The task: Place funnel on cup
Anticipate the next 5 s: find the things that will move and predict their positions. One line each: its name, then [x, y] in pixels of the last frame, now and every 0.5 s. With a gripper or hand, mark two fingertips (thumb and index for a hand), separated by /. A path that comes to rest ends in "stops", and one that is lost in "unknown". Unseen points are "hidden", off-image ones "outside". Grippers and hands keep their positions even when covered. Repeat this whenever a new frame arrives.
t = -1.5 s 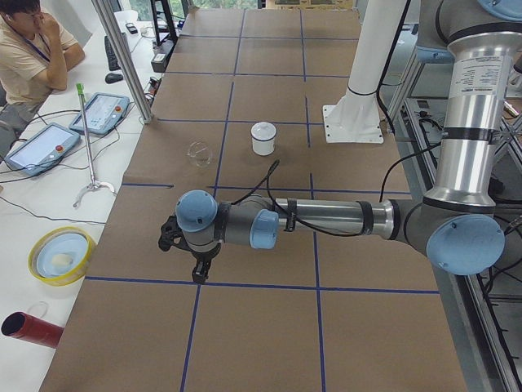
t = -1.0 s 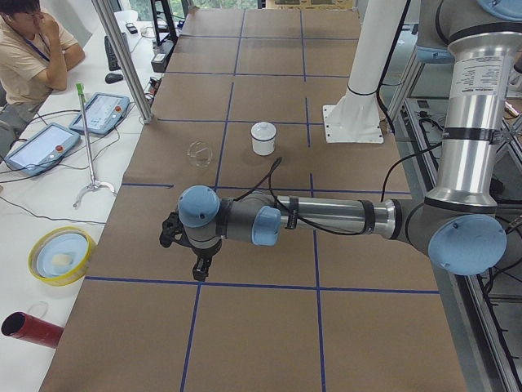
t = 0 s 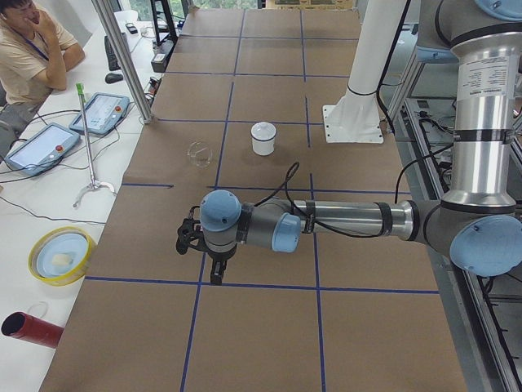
white round lid: [263, 131] [263, 131] [263, 131] [263, 131] [263, 131] [263, 131] [264, 131] [262, 130] [255, 125] [253, 132] [258, 156]
person's hand: [34, 26]/[30, 19] [34, 26]/[30, 18] [34, 26]/[30, 17] [33, 26]/[29, 16] [32, 25]/[26, 15] [30, 24]/[23, 13] [34, 24]/[28, 13] [34, 24]/[29, 12] [22, 24]/[16, 12] [15, 24]/[9, 11] [21, 23]/[15, 11]
robot's left gripper: [218, 277]/[225, 247] [209, 233]/[207, 208] [224, 181]/[218, 161] [251, 140]/[243, 125] [269, 129]/[259, 117] [270, 130]/[260, 118] [270, 132]/[262, 122] [268, 130]/[264, 125] [258, 117]/[254, 113] [259, 130]/[255, 125] [263, 160]/[258, 154]

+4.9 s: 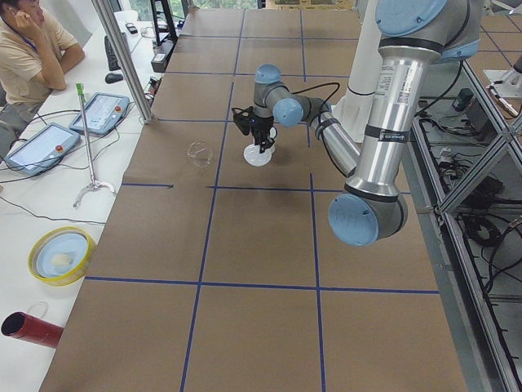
white round lid: [258, 154] [261, 162] [264, 169] stops
clear glass funnel: [200, 154] [200, 154] [200, 154] [200, 154] [200, 154] [200, 154] [200, 154] [200, 154] [197, 150] [199, 139] [213, 116]
person's hand: [19, 23]/[13, 11] [27, 24]/[22, 14] [34, 26]/[31, 16] [39, 27]/[37, 18] [40, 27]/[40, 17] [39, 27]/[41, 16] [38, 26]/[39, 16] [37, 26]/[36, 15] [36, 25]/[35, 15] stops
robot's left gripper: [262, 155]/[258, 149] [268, 168]/[263, 163] [273, 172]/[263, 160] [240, 158]/[227, 143] [212, 151]/[196, 136] [202, 154]/[186, 139] [197, 154]/[184, 140] [193, 151]/[184, 142] [189, 147]/[188, 146] [185, 131]/[185, 131] [203, 106]/[202, 105]

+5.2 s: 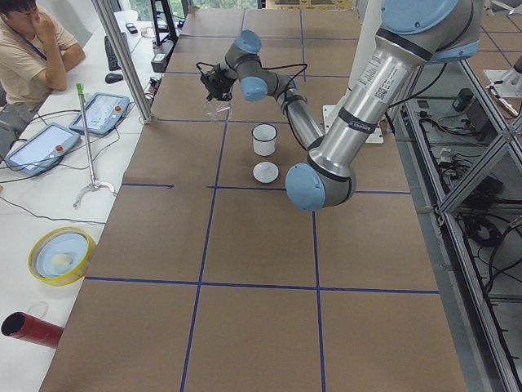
clear glass funnel: [218, 109] [239, 114] [260, 120] [263, 125] [266, 130] stops
robot's left gripper: [210, 101]/[209, 101] [234, 105]/[233, 105] [249, 114]/[248, 113] [253, 120]/[252, 119] [257, 124]/[257, 124] [256, 125]/[256, 125] [259, 125]/[251, 121] [240, 134]/[231, 123] [211, 178]/[209, 161] [205, 264]/[213, 238] [210, 301]/[219, 271]

